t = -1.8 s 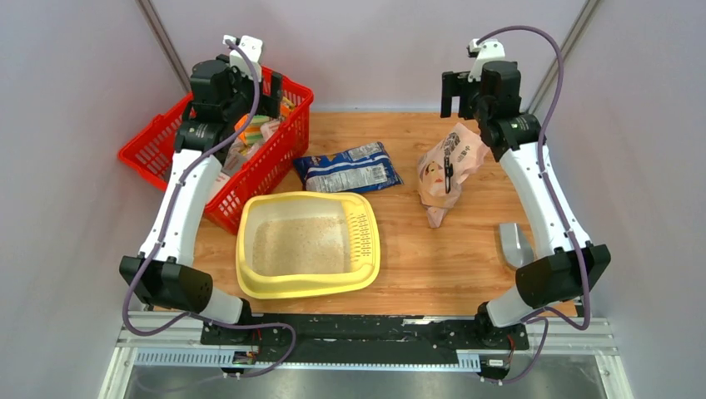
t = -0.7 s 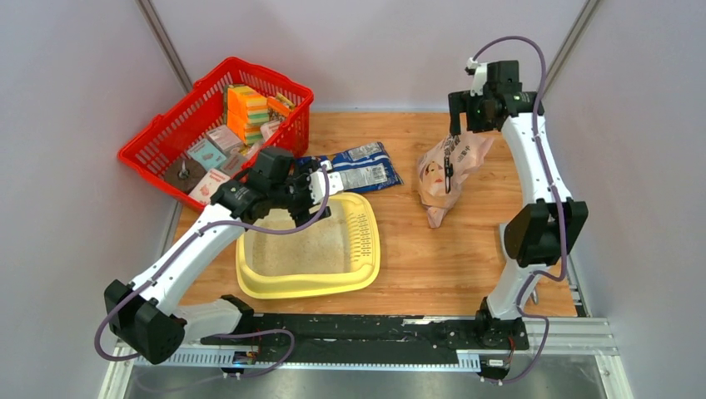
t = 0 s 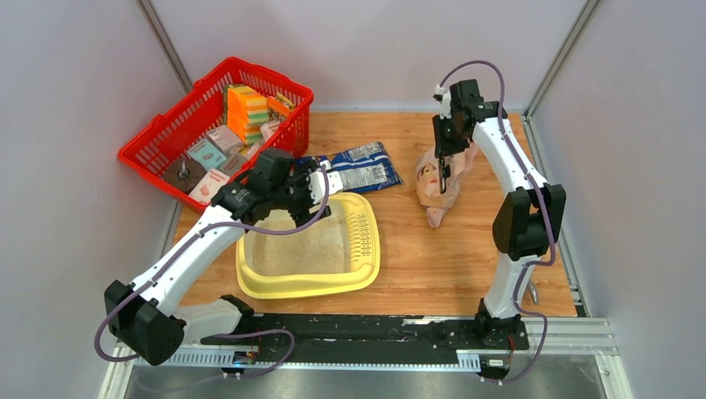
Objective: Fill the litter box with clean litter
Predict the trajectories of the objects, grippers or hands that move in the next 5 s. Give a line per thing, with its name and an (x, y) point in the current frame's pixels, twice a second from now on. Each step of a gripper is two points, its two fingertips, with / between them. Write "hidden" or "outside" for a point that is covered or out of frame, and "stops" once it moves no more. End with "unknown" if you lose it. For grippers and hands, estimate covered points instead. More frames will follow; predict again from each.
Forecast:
pink cat litter bag: (443, 179) (432, 183) (421, 180) (411, 176) (410, 166) stops
black bag clip: (443, 175) (438, 180) (428, 163) (417, 146) (423, 144) (433, 146) (440, 148) (439, 148) (440, 148) (440, 147) (438, 140)
blue and white flat bag: (347, 170) (347, 171) (343, 177) (339, 183) (334, 179) stops
robot's left gripper: (315, 187)/(323, 215) (316, 190)/(325, 217) (318, 188)/(327, 214) (320, 183)/(329, 209) (335, 167)/(343, 192) (368, 138)/(376, 163) (353, 161)/(360, 186) (346, 172)/(352, 196) (339, 179)/(346, 203) stops
robot's right gripper: (436, 156)/(441, 155) (429, 168)/(429, 168) (440, 177)/(440, 177) (413, 153)/(413, 153) (412, 156)/(413, 154) (410, 137)/(427, 116) (456, 156)/(464, 127) (446, 156)/(445, 136) (443, 154)/(441, 141) (445, 154)/(443, 136) (445, 142)/(444, 138)

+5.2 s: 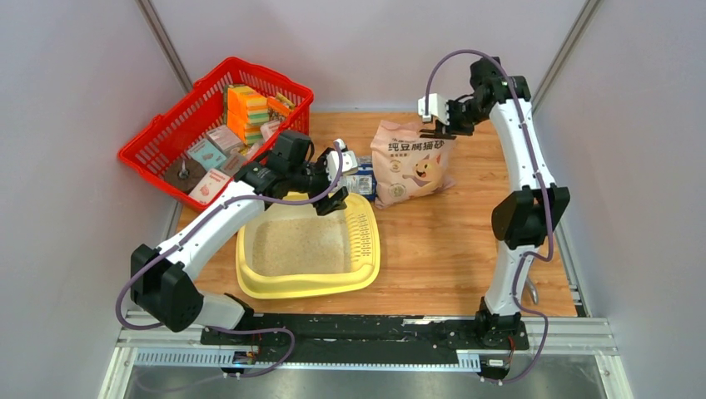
black bag clip: (437, 133) (428, 194) (426, 245) (429, 250) stops
robot's left gripper: (339, 183)/(346, 207) (339, 185)/(346, 208) (337, 185)/(345, 207) (335, 184)/(344, 206) (341, 167)/(351, 190) (341, 154)/(354, 177) (340, 154)/(353, 176) (361, 120)/(376, 144) (393, 102)/(402, 130) (402, 148)/(402, 148) (401, 148)/(401, 148)
robot's right gripper: (445, 132)/(445, 132) (436, 192)/(436, 191) (431, 243)/(431, 242) (434, 245)/(439, 240) (443, 150)/(455, 140) (426, 139)/(439, 138) (419, 115)/(419, 115) (426, 125)/(426, 125) (424, 118)/(424, 118) (431, 113)/(431, 113) (453, 116)/(472, 113)

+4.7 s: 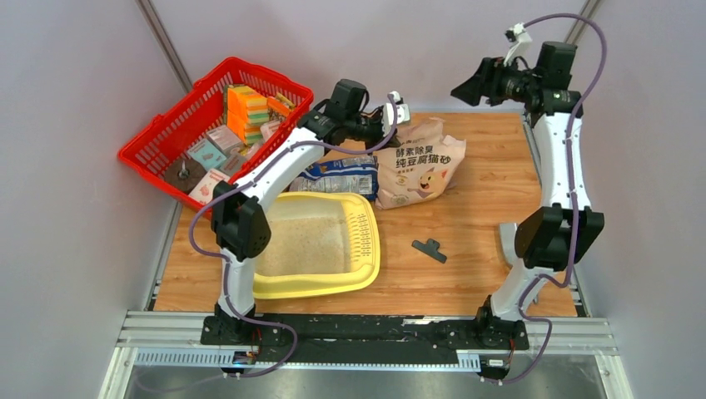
robot's right gripper: (452, 93)/(469, 89) (445, 142)/(461, 141) (439, 157)/(452, 156) (444, 143)/(456, 146) (442, 141)/(449, 148) (447, 144)/(452, 151) (459, 149)/(459, 149) (463, 144)/(482, 142) (441, 159)/(465, 155) (467, 144)/(492, 142) (460, 136)/(488, 134)

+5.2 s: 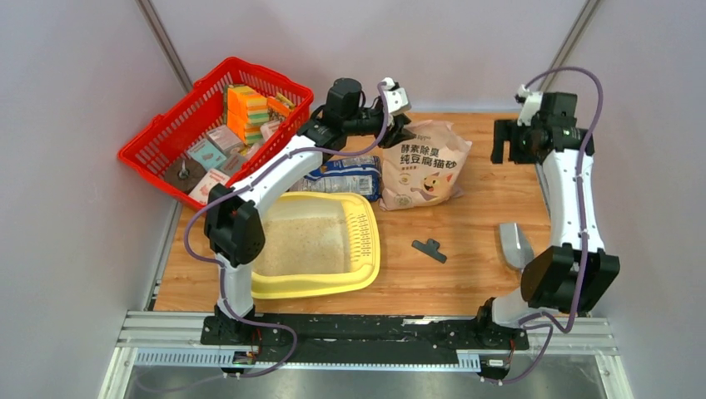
metal scoop: (520, 258) (520, 258) (520, 258) (525, 241) (502, 194) (422, 168) (380, 181) (377, 181) (376, 174) (383, 157) (392, 147)
robot's left gripper: (412, 123)/(415, 136) (405, 112)/(410, 128) (397, 128)/(402, 143) (371, 142)/(376, 160) (364, 155)/(369, 178) (363, 138)/(370, 162) (360, 145)/(364, 166) (365, 158)/(367, 168) (366, 179)/(366, 179) (372, 147)/(372, 147) (387, 141)/(387, 141)
robot's right gripper: (491, 159)/(521, 158) (506, 262)/(536, 258) (518, 284)/(543, 280) (522, 283)/(524, 283) (532, 218)/(535, 217) (436, 178)/(437, 175) (413, 178)/(412, 175) (407, 177)/(407, 173) (420, 148)/(442, 115) (434, 125)/(457, 120) (423, 120)/(434, 120)

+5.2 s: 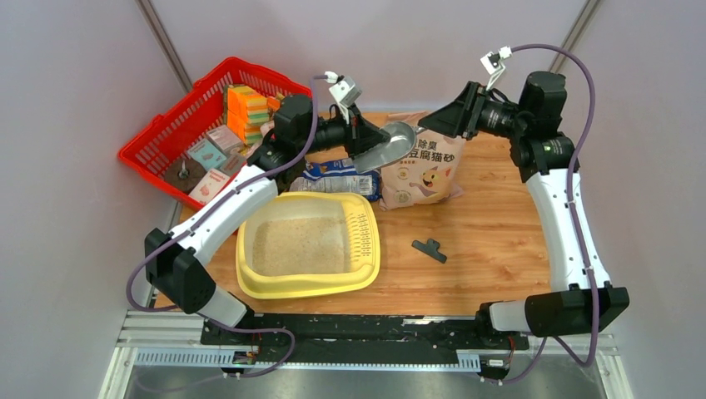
metal scoop: (396, 142) (395, 141) (428, 113) (468, 91) (487, 100) (475, 116) (469, 125) (466, 135) (467, 145) (464, 151) (460, 156)
robot's left gripper: (390, 136)/(390, 136) (390, 134)/(390, 134) (387, 128)/(394, 138) (386, 106)/(396, 128) (400, 110)/(407, 129) (402, 125)/(402, 125) (403, 138)/(403, 138) stops
robot's right gripper: (419, 121)/(427, 121) (418, 121)/(422, 121) (421, 119)/(423, 119) (499, 71)/(505, 72) (501, 88)/(507, 87) (485, 99)/(491, 98) (471, 113)/(477, 111) (467, 117)/(473, 113) (466, 134)/(471, 130) (459, 137)/(465, 137) (464, 137)/(471, 137)

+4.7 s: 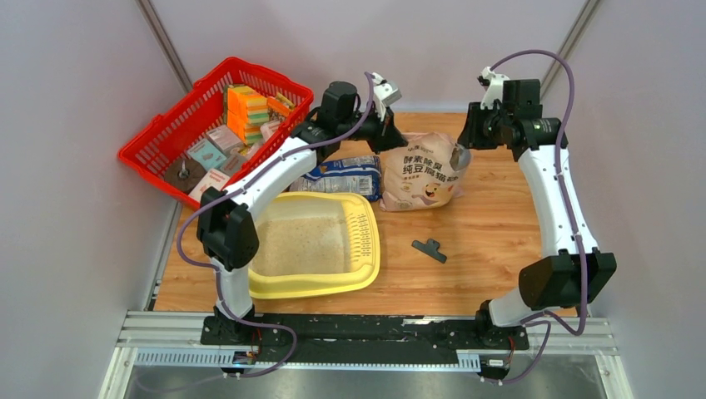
metal scoop: (462, 152) (459, 159) (456, 163) (450, 167) (450, 167) (440, 171) (435, 171) (453, 162) (461, 163) (470, 160) (475, 158)
robot's right gripper: (460, 141)/(466, 140) (455, 149)/(462, 148) (458, 148)/(465, 147) (451, 157)/(457, 157) (450, 157)/(456, 157) (449, 161)/(453, 163) (445, 164)/(447, 168) (466, 150)/(467, 154) (472, 152)/(473, 155) (483, 150)/(483, 153) (495, 147)/(495, 151)

